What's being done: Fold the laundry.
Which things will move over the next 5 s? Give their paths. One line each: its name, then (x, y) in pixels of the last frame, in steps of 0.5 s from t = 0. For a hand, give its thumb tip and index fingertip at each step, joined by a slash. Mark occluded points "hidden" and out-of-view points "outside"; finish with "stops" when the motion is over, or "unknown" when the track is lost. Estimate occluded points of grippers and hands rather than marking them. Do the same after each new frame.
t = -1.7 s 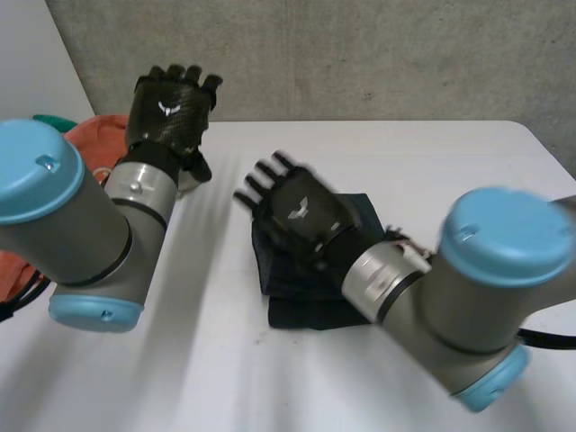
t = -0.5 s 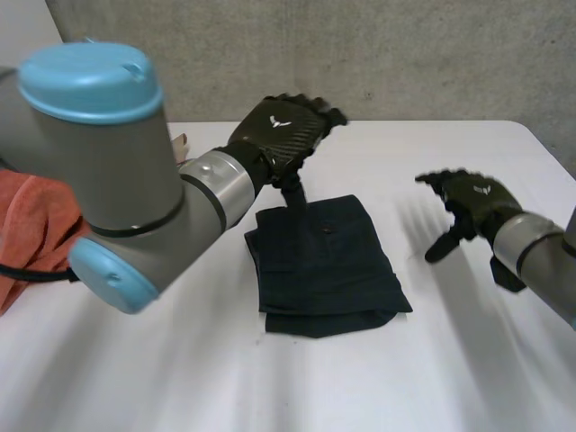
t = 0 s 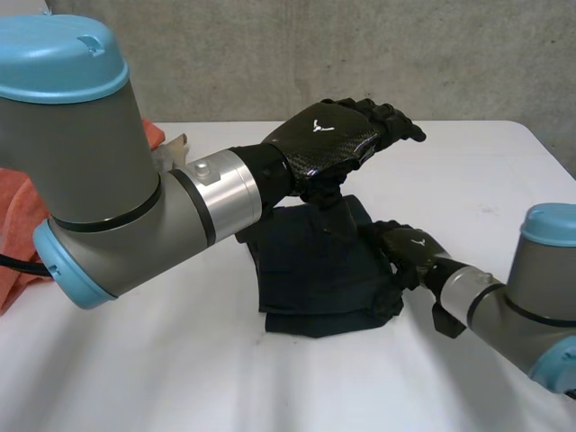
dark folded cloth: (323, 267) (428, 213) (513, 171) (521, 178) stops
orange towel: (74, 209) (74, 209) (74, 209) (74, 209) (74, 209) (98, 181) (220, 197) (349, 283) (349, 281) (349, 277) (356, 58)
left robot hand: (347, 238)/(422, 138) (346, 229)/(421, 129) (344, 219)/(416, 117) (333, 201)/(396, 93) (204, 185)/(241, 104) (113, 130)/(126, 84) (242, 148)/(267, 98) (312, 262)/(357, 198) (246, 241)/(286, 192) (261, 247)/(289, 223) (173, 11)/(178, 2)
right robot hand: (382, 311)/(362, 231) (474, 242)/(462, 185) (549, 182)/(542, 140) (559, 159)/(542, 98) (509, 215)/(473, 145) (470, 265)/(423, 190) (495, 230)/(460, 146) (501, 248)/(460, 166) (488, 290)/(439, 233) (460, 269)/(440, 245) (531, 30)/(523, 13)

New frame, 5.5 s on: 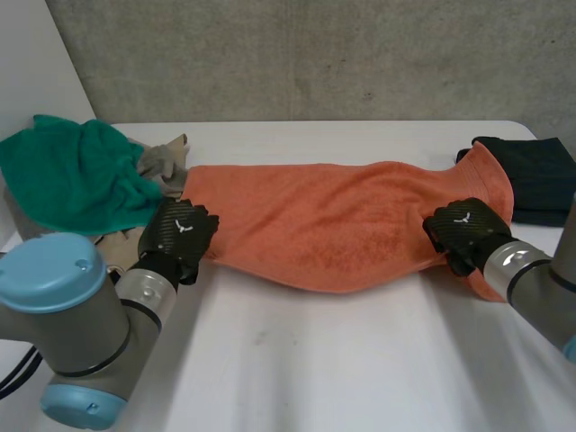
orange towel: (349, 225) (365, 221) (365, 215) (359, 207) (347, 212) (345, 270) (334, 177) (325, 185) (332, 285) (337, 262) (326, 254)
left robot hand: (194, 270)/(214, 234) (189, 212)/(206, 174) (182, 179)/(198, 142) (175, 159)/(189, 122) (162, 188)/(179, 148) (142, 268)/(166, 233) (148, 179)/(163, 147) (141, 223)/(158, 187) (148, 315)/(172, 280) (184, 219)/(199, 183) (189, 206)/(207, 150)
right robot hand: (454, 265)/(432, 241) (486, 290)/(461, 231) (500, 298)/(475, 241) (508, 290)/(485, 246) (524, 246)/(506, 221) (561, 243)/(540, 219) (526, 188)/(509, 160) (524, 208)/(503, 181) (533, 298)/(501, 271) (503, 249)/(480, 213) (505, 255)/(476, 201)

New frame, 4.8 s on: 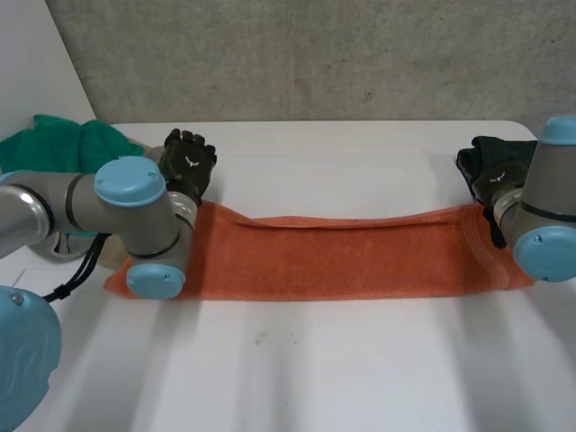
orange towel: (326, 254) (326, 254) (376, 259) (379, 254) (346, 265) (332, 271) (331, 271) (332, 272) (333, 272) (352, 278) (323, 275)
left robot hand: (196, 203)/(213, 158) (177, 211)/(198, 139) (172, 225)/(195, 150) (158, 235)/(179, 151) (181, 226)/(204, 137) (204, 235)/(226, 152) (219, 259)/(239, 187) (196, 257)/(210, 173) (198, 260)/(217, 168) (217, 261)/(240, 167) (213, 252)/(237, 154)
right robot hand: (500, 244)/(475, 196) (513, 273)/(476, 209) outside (396, 212)/(366, 180) (368, 242)/(326, 176) (379, 265)/(338, 194) (422, 277)/(391, 227) (353, 263)/(323, 227) (388, 260)/(360, 197) (446, 275)/(423, 233) (315, 277)/(285, 237)

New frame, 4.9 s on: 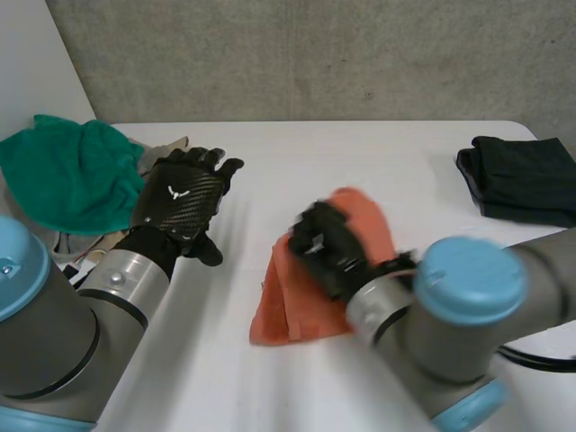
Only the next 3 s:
orange towel: (324, 273) (320, 283) (320, 283) (314, 285) (311, 285) (314, 278) (374, 210)
left robot hand: (215, 260)/(239, 163) (205, 220)/(225, 119) (309, 285)/(327, 202) (279, 310)/(292, 229) (292, 239)/(338, 149) (306, 254)/(365, 165) (304, 234)/(366, 143)
right robot hand: (317, 274)/(293, 245) (306, 288)/(249, 205) (390, 278)/(369, 198) (365, 300)/(341, 225) (345, 336)/(300, 254) (329, 321)/(298, 267) (382, 205)/(364, 165)

